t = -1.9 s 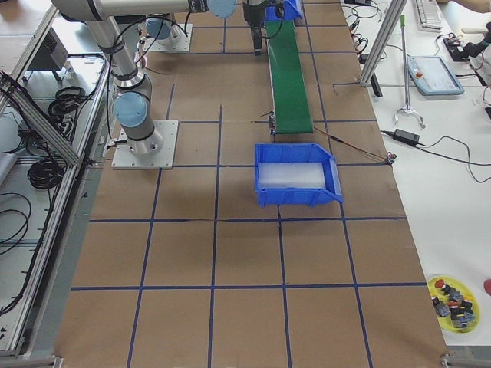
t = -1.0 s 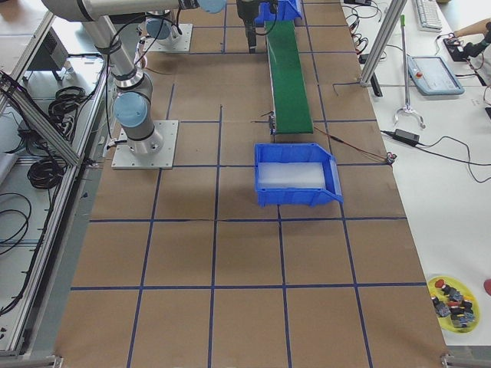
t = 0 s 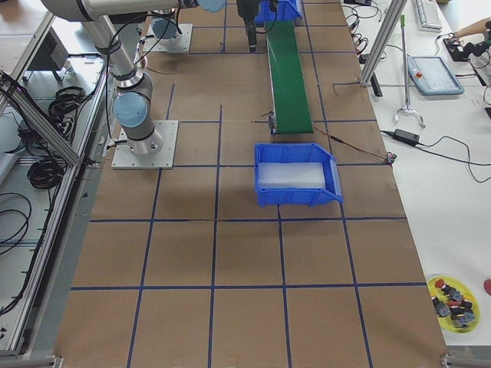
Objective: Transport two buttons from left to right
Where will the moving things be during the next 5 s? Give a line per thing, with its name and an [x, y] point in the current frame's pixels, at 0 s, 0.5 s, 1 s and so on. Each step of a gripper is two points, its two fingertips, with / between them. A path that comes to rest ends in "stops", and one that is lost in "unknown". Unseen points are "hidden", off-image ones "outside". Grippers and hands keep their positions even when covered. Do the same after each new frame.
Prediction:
robot's left gripper: outside outside outside outside [260, 3]/[260, 10] [261, 6]/[261, 14] [261, 8]/[261, 14] [261, 10]/[262, 13] [263, 3]/[263, 7] outside outside
robot's right gripper: [251, 38]/[253, 52] [250, 37]/[253, 52] [250, 36]/[252, 51] [248, 33]/[250, 47] [249, 32]/[251, 46] [249, 30]/[251, 45] [249, 30]/[251, 45] [248, 33]/[250, 47] [244, 35]/[245, 50] stops

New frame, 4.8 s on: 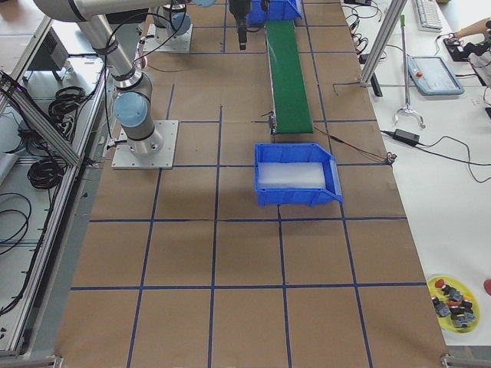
yellow-capped push button: hidden hidden hidden hidden [279, 28] [279, 31] [279, 34] [280, 37] [280, 39] [280, 41] [281, 44]
robot's left gripper: outside outside outside/[279, 2] [280, 19]/[280, 22] [282, 31]/[282, 35] [284, 28]/[285, 34] [284, 2]/[286, 11] outside outside outside outside

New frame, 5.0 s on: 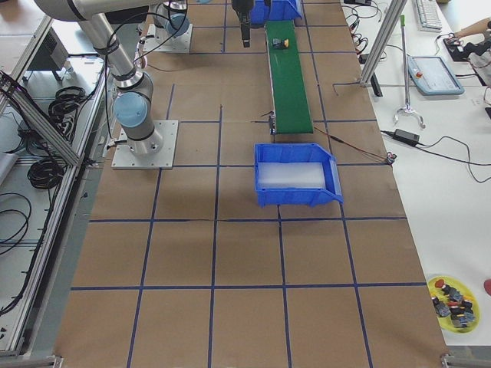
yellow-capped push button: [281, 44] [281, 46] [281, 48] [282, 51] [282, 54] [282, 56] [283, 59] [283, 62] [284, 65] [284, 68] [284, 71]
robot's left gripper: outside outside/[277, 4] [275, 6]/[275, 13] [274, 9]/[275, 15] [276, 7]/[277, 11] outside outside outside outside [278, 4]/[280, 8] [280, 16]/[282, 20]

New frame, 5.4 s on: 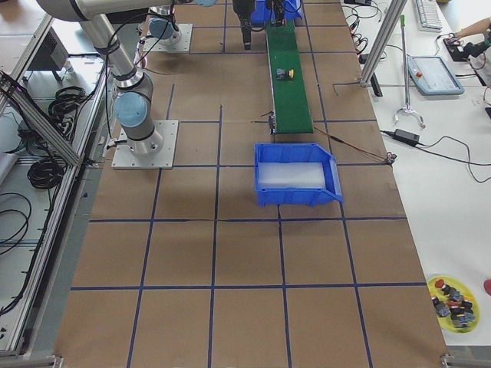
yellow-capped push button: [285, 74] [285, 77] [286, 80] [286, 83] [287, 87] [287, 90] [288, 94] [289, 97] [289, 101] [289, 103] [295, 103]
robot's left gripper: [279, 25]/[281, 29] [278, 28]/[280, 32] [278, 28]/[280, 32] [282, 12]/[287, 21] outside/[290, 4] outside outside stops
robot's right gripper: [247, 35]/[248, 50] [250, 38]/[251, 53] [260, 44]/[262, 58] [269, 49]/[271, 64] [287, 66]/[289, 81] [296, 79]/[297, 94] [293, 86]/[294, 101] [289, 91]/[290, 106] [288, 96]/[289, 110] [290, 100]/[290, 112] [296, 99]/[297, 105]

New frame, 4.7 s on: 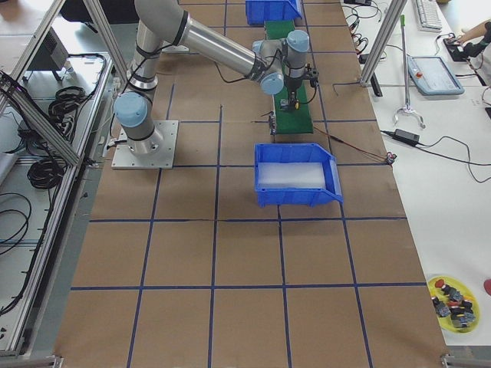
yellow-capped push button: [289, 104] [299, 102] [304, 109] [296, 136] [288, 162] [285, 172] [283, 175] [281, 178] stops
robot's right gripper: [291, 103]/[292, 110] [301, 95]/[302, 102] [316, 117]/[317, 124] [308, 152]/[310, 160] [294, 165]/[295, 173] [285, 171]/[286, 179] [281, 175]/[282, 183] [284, 174]/[285, 185] [288, 166]/[290, 184] [298, 146]/[300, 164] [302, 114]/[301, 133]

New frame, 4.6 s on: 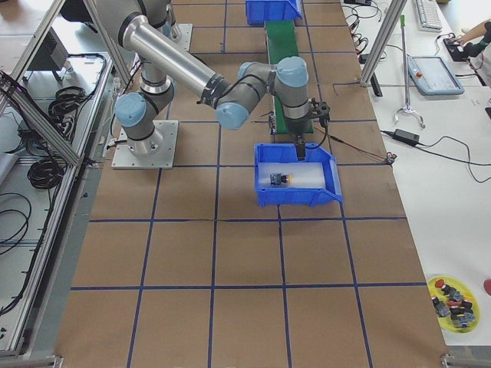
red-capped push button: hidden hidden hidden [285, 83] [285, 86] [285, 90] [286, 94] [287, 96] [287, 98] stops
robot's right gripper: [299, 142]/[301, 161] [301, 111]/[301, 129] [296, 80]/[297, 95] [294, 70]/[295, 83] [294, 73]/[296, 87] [294, 77]/[296, 90] [290, 80]/[291, 94] [286, 88]/[287, 102] [286, 90]/[287, 105] [285, 97]/[285, 109] [285, 100]/[285, 107]

